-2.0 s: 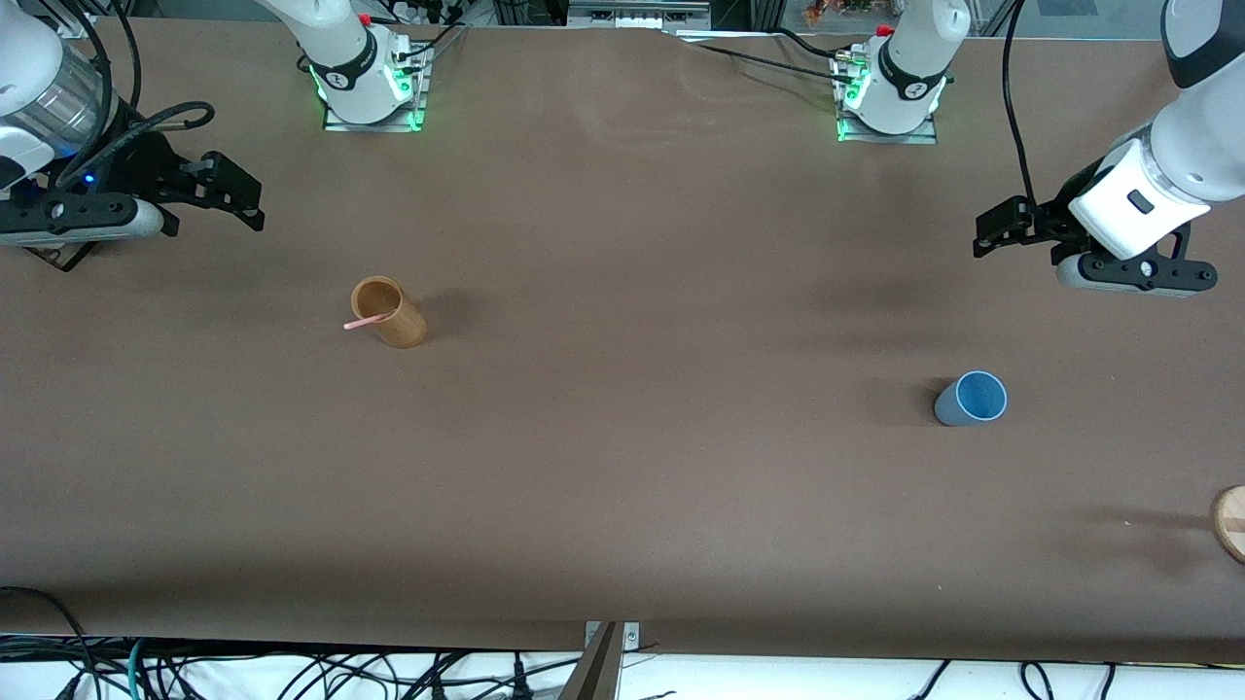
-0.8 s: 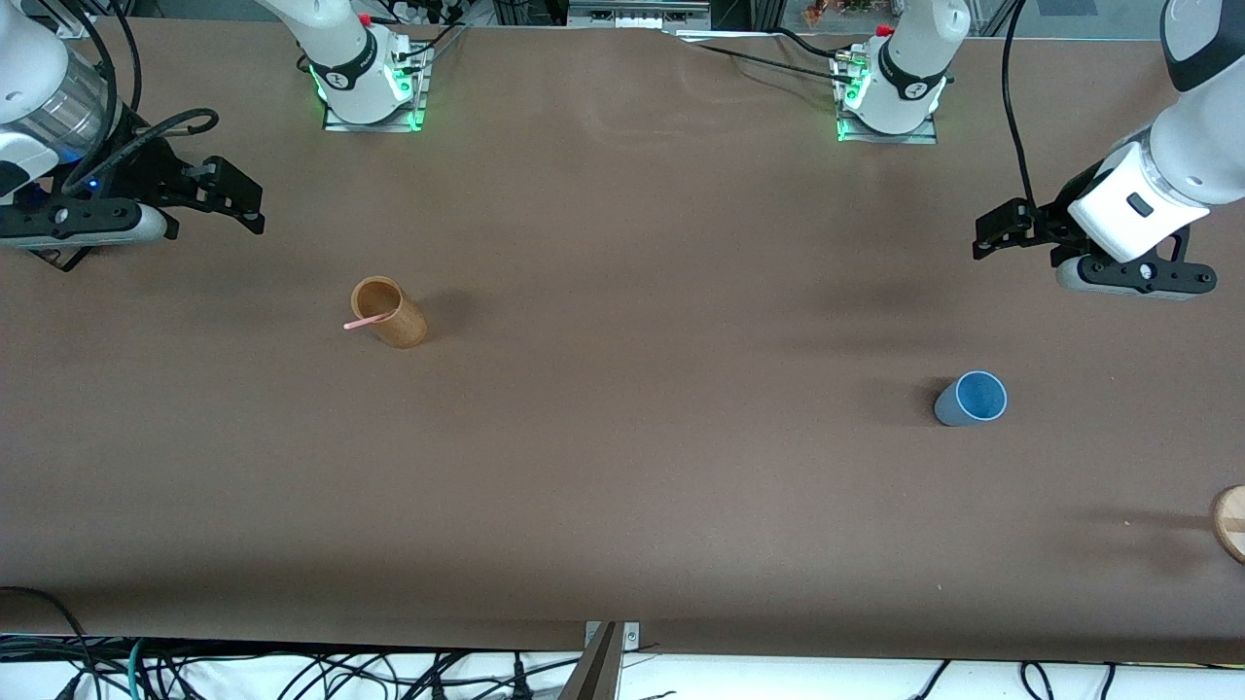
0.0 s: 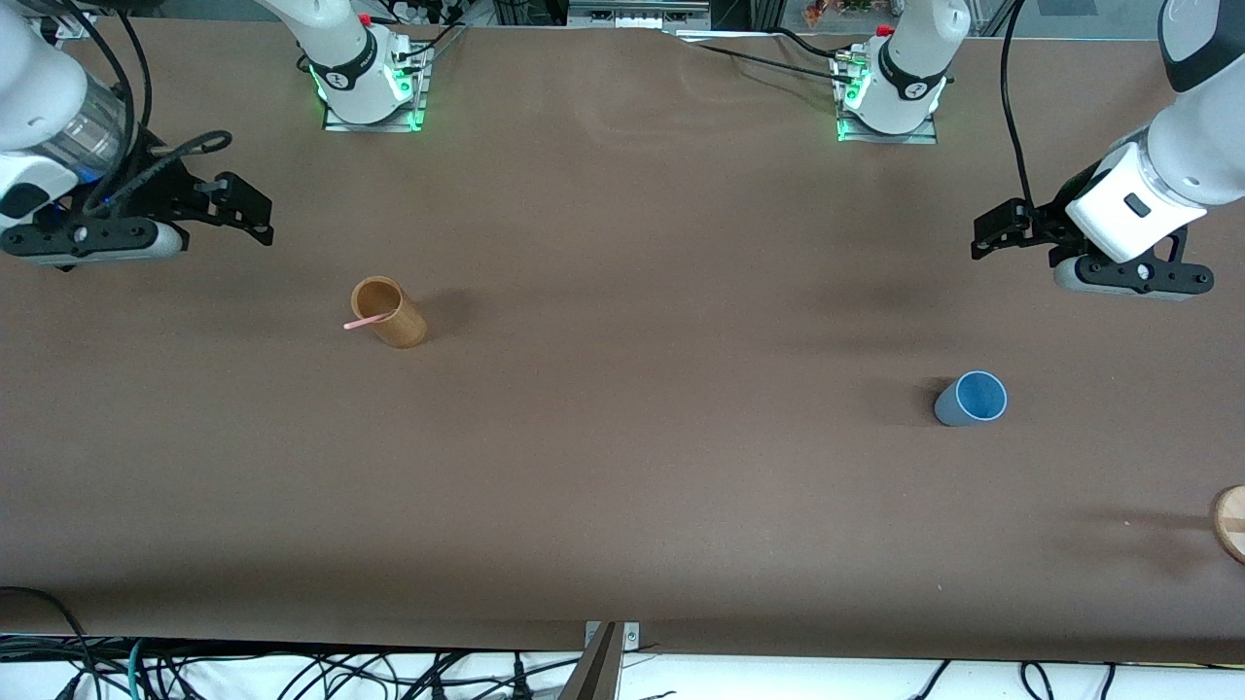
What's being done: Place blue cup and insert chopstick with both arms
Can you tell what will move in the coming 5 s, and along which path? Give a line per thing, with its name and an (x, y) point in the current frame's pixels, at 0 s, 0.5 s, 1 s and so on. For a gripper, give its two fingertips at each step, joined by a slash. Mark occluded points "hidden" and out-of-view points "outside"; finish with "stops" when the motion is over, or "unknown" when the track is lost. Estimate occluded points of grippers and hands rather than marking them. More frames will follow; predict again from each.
blue cup: (971, 399) (971, 399) (971, 399) (971, 399) (971, 399) (971, 399) (970, 399) (968, 399) (957, 399) (800, 367) (685, 335)
pink chopstick: (372, 321) (372, 321) (372, 321) (372, 321) (372, 321) (372, 320) (367, 312) (340, 284) (354, 292) stops
robot's left gripper: (976, 251)/(1047, 259) (976, 252)/(1047, 260) (961, 274)/(1029, 280) (933, 345)/(996, 350) (921, 386)/(980, 392) (937, 393)/(995, 402) (928, 395)/(984, 404) (930, 397)/(956, 401) (930, 397)/(933, 398) (772, 360)/(775, 360) (644, 330)/(646, 330)
robot's right gripper: (189, 244)/(266, 239) (237, 286)/(306, 282) (293, 306)/(354, 302) (318, 322)/(372, 318) (332, 336)/(377, 332) (357, 337)/(365, 336) (351, 336)/(357, 336) (306, 307)/(312, 306) (322, 322)/(328, 322) stops

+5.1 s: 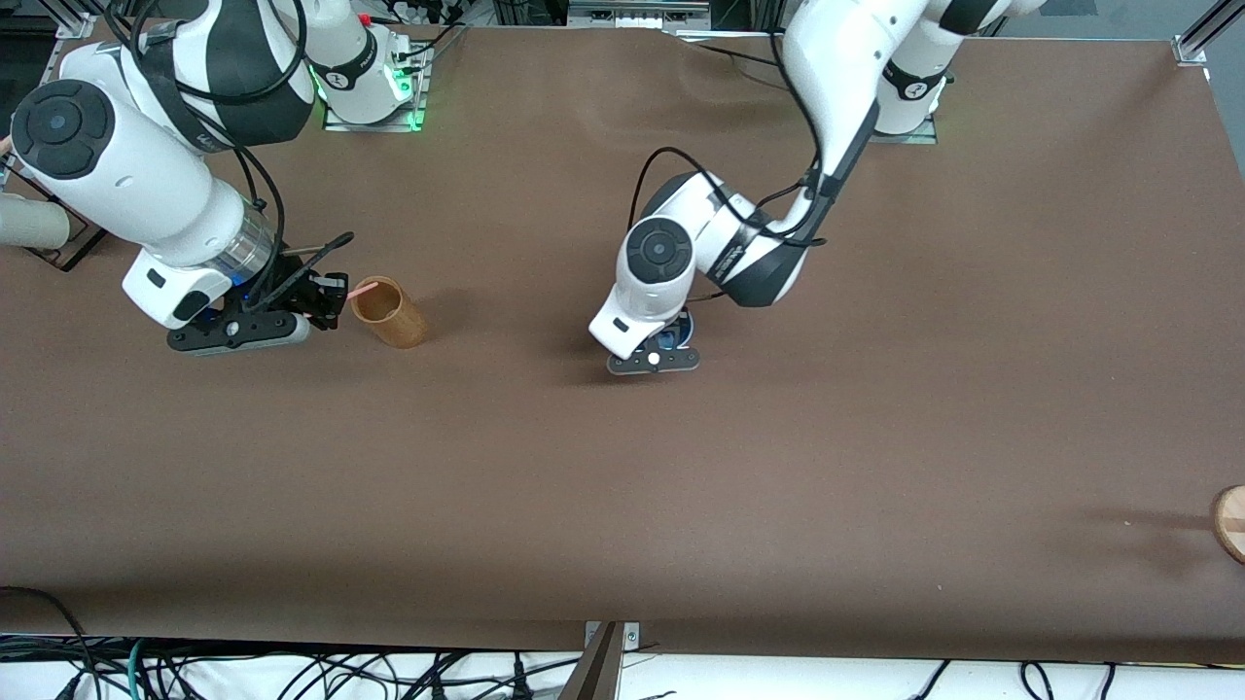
pink chopstick: (358, 292) (370, 289) (442, 284) (562, 279) (615, 293) (634, 308) (639, 319) (642, 335) (642, 346) stops
robot's left gripper: (638, 332)/(641, 332) (625, 341)/(633, 340) (629, 339)/(675, 330) (808, 339)/(879, 335) (996, 309)/(1068, 306) (1015, 275)/(1085, 270) stops
robot's right gripper: (326, 324)/(332, 323) (329, 323)/(335, 322) (380, 308)/(386, 308) (526, 298)/(532, 298) (601, 314)/(607, 315) (607, 326)/(613, 327) (612, 330)/(618, 331) (602, 338)/(625, 341) (562, 320)/(624, 332) (420, 320)/(492, 327) (241, 285)/(319, 282)

